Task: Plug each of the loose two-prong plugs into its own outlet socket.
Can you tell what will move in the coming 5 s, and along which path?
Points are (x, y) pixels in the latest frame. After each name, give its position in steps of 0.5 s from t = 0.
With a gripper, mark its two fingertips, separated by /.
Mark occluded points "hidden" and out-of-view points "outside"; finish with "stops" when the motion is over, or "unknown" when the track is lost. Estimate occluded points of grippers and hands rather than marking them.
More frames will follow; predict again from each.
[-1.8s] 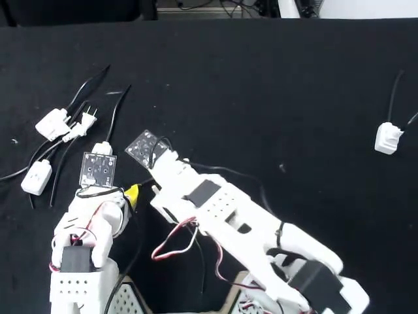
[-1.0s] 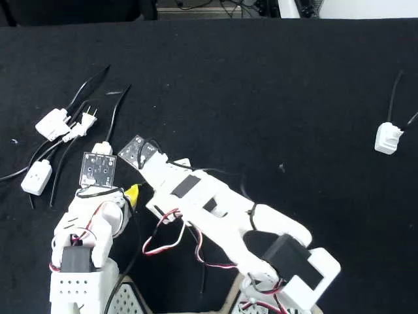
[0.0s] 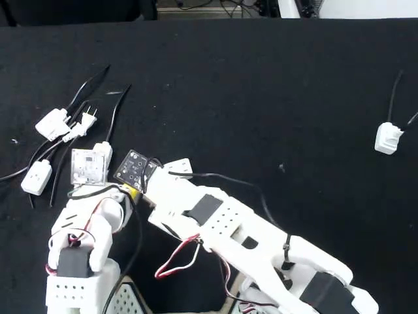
left gripper: (108, 178)/(137, 183) (110, 176)/(141, 182) (112, 175)/(143, 182) (111, 175)/(143, 180) (112, 175)/(144, 179) (112, 175)/(143, 178) (111, 175)/(142, 178) (107, 176)/(140, 176) (103, 177)/(136, 174) stops
right gripper: (162, 190)/(173, 180) (162, 188)/(173, 177) (163, 186)/(174, 176) (164, 184)/(175, 174) (165, 180)/(178, 170) (165, 179)/(178, 169) (165, 179)/(179, 168) (166, 179)/(184, 166) (172, 176)/(194, 162) (179, 166)/(203, 154) (178, 163)/(201, 154)

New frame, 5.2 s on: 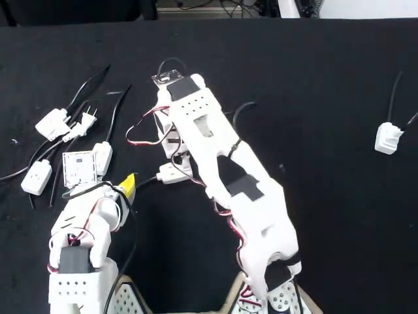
white outlet socket with black cord: (174, 171) (175, 171) (176, 171) (176, 172) (176, 172) (175, 173) (170, 171) (165, 169) hidden hidden hidden
white two-prong plug with black cord: (185, 164) (187, 162) (189, 160) (189, 161) (188, 163) (186, 167) (180, 164) (174, 161) hidden hidden hidden
left gripper: (102, 177)/(135, 173) (102, 177)/(135, 173) (102, 177)/(135, 173) (102, 177)/(135, 173) (102, 177)/(135, 173) (102, 177)/(135, 173) (102, 177)/(135, 173) (102, 177)/(135, 173) (95, 180)/(123, 176) (83, 185)/(103, 181) (72, 190)/(83, 186)
right gripper: (178, 162)/(201, 154) (180, 160)/(203, 152) (184, 158)/(205, 150) (183, 158)/(204, 151) (180, 162)/(199, 155) (177, 167)/(193, 159) (172, 167)/(186, 158) (167, 166)/(180, 157) (165, 168)/(177, 158) (165, 170)/(177, 160) (165, 173)/(176, 163)

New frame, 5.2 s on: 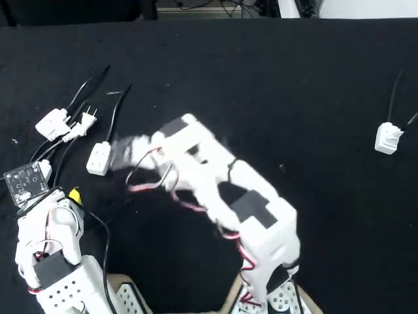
white outlet socket with black cord: hidden hidden (348, 131) (354, 131) (357, 132) hidden hidden hidden (356, 133) stops
white two-prong plug with black cord: hidden (277, 137) (332, 139) (339, 138) (342, 138) (342, 139) hidden hidden (342, 139) stops
right gripper: (165, 174)/(176, 164) (285, 138)/(299, 131) (343, 139)/(357, 137) (350, 136)/(364, 137) (349, 132)/(370, 135) (338, 119)/(361, 123) (299, 118)/(320, 120) (260, 142)/(279, 139) (227, 162)/(244, 156) (217, 175)/(231, 168) (213, 181)/(226, 174)

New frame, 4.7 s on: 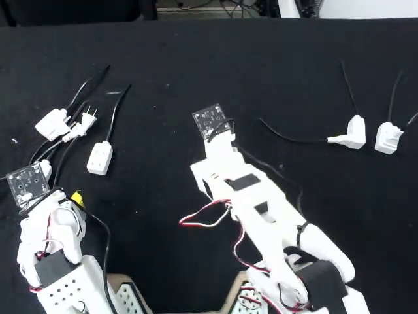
white outlet socket with black cord: (37, 177) (37, 177) (37, 177) (37, 177) (37, 177) (37, 177) (35, 175) (28, 171) hidden hidden hidden
white two-prong plug with black cord: (88, 122) (88, 122) (88, 122) (88, 122) (88, 122) (88, 122) (90, 123) (98, 130) stops
left gripper: (70, 194)/(78, 191) (65, 190)/(72, 187) (43, 179)/(57, 172) (35, 176)/(52, 178) (28, 173)/(48, 183) (28, 172)/(50, 182) (27, 170)/(49, 181) (21, 168)/(42, 179) (69, 184)/(91, 189) (139, 191)/(161, 198) (138, 186)/(160, 194)
right gripper: (213, 180)/(225, 173) (214, 181)/(226, 175) (214, 183)/(227, 177) (214, 183)/(227, 177) (214, 183)/(227, 177) (214, 183)/(226, 177) (214, 183)/(226, 177) (214, 183)/(226, 177) (227, 175)/(240, 170) (253, 171)/(266, 169) (253, 171)/(266, 169)

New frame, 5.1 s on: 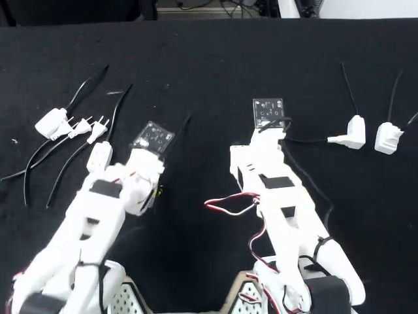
white outlet socket with black cord: hidden hidden (163, 188) (175, 192) (189, 196) (189, 196) (188, 196) (188, 199) (188, 200) (188, 200) (195, 187)
left gripper: (138, 185)/(160, 193) (132, 183)/(156, 190) (127, 182)/(152, 187) (144, 165)/(169, 168) (166, 145)/(192, 145) (177, 146)/(193, 147) (174, 148)/(183, 150) (151, 182)/(159, 185) (151, 205)/(159, 208) (172, 216)/(179, 220) (186, 199)/(194, 202)
right gripper: (253, 171)/(266, 169) (253, 171)/(266, 169) (253, 171)/(266, 169) (257, 170)/(271, 168) (262, 169)/(276, 167) (262, 169)/(276, 167) (262, 169)/(276, 167) (262, 169)/(276, 167) (259, 171)/(272, 170) (266, 168)/(280, 168) (268, 167)/(282, 167)

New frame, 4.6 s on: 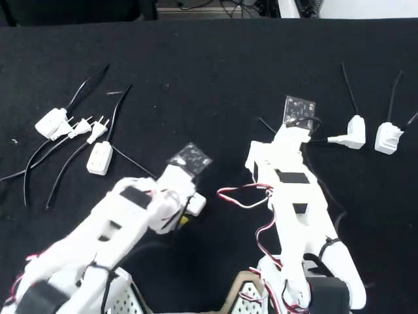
white outlet socket with black cord: (188, 200) (197, 184) (204, 171) (204, 172) (205, 173) stops
left gripper: (176, 218)/(184, 222) (189, 194)/(197, 197) (185, 161)/(194, 164) (154, 147)/(164, 146) (128, 156)/(147, 150) (115, 183)/(148, 175) (110, 176)/(143, 172) (104, 152)/(132, 150) (99, 129)/(120, 127) (99, 115)/(117, 114) (104, 107)/(120, 106)

